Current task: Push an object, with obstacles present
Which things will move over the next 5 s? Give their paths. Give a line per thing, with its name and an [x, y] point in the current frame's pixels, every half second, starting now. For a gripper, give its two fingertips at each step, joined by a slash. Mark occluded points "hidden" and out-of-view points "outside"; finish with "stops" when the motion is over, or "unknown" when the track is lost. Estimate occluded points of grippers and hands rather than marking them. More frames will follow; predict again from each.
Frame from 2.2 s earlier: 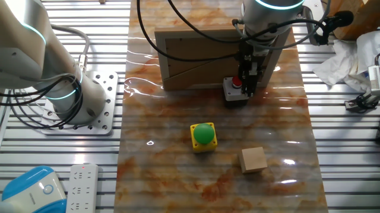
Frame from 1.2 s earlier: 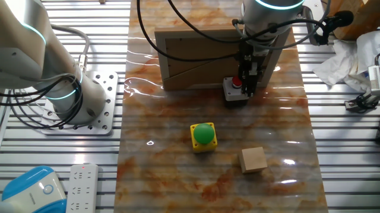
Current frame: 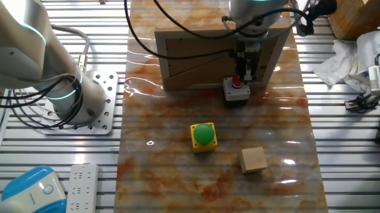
gripper: [243, 76]/[243, 84] [242, 82]/[242, 82] [240, 89]/[240, 89] [238, 101]/[238, 101] [239, 116]/[239, 116] [240, 126]/[240, 126] [242, 132]/[242, 132] [247, 135]/[247, 135] [248, 138]/[248, 138] stops

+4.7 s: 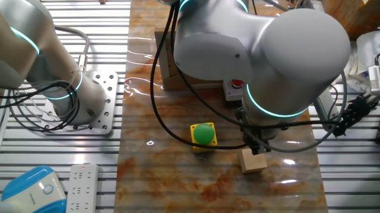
gripper: [248, 139]/[248, 139] [249, 139]/[249, 139] [248, 139]/[248, 139] [248, 139]/[248, 139] [248, 139]/[248, 139] [248, 139]/[248, 139] [246, 141]/[246, 141] [245, 149]/[245, 149] [244, 156]/[244, 156] [243, 160]/[243, 160] [243, 162]/[243, 162]

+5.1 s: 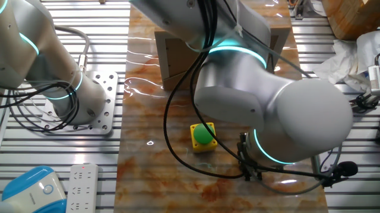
gripper: [243, 163]/[243, 163] [242, 163]/[242, 163] [241, 163]/[241, 163] [238, 160]/[238, 160] [235, 160]/[235, 160] [234, 163]/[234, 163] [234, 165]/[234, 165] [235, 165]/[235, 165] [236, 165]/[236, 165] [239, 166]/[239, 166] [242, 165]/[242, 165]

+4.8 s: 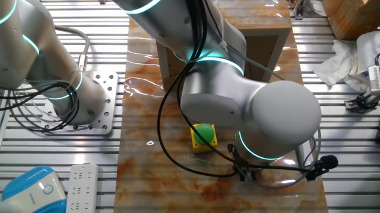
gripper: [240, 165]/[240, 165] [245, 164]/[245, 164] [251, 165]/[251, 165] [255, 163]/[255, 163] [258, 162]/[258, 162] [264, 162]/[264, 162] [271, 163]/[271, 163] [278, 162]/[278, 162] [284, 161]/[284, 161] [289, 160]/[289, 160] [290, 160]/[290, 160]

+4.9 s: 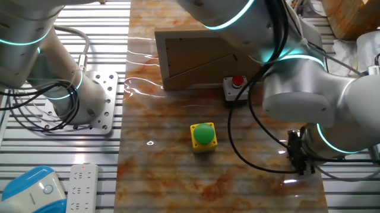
gripper: [291, 160]/[291, 160] [288, 160]/[288, 160] [286, 169]/[286, 169] [289, 172]/[289, 172] [290, 173]/[290, 173] [289, 178]/[289, 178] [292, 179]/[292, 179] [302, 181]/[302, 181] [305, 180]/[305, 180] [309, 177]/[309, 177] [309, 172]/[309, 172]

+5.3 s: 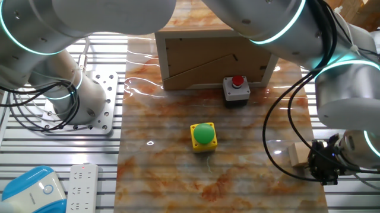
wooden cube: [302, 154] [300, 148] [300, 143] [299, 138] [299, 138] [298, 135] [298, 132] [297, 129] [297, 125] [296, 120] [296, 115]
gripper: [309, 170]/[309, 170] [309, 163]/[309, 163] [308, 157]/[308, 157] [307, 154]/[307, 154] [300, 156]/[300, 156] [300, 153]/[300, 153] [298, 147]/[298, 147] [298, 143]/[298, 143] [298, 140]/[298, 140] [297, 135]/[297, 135] [297, 128]/[297, 128]

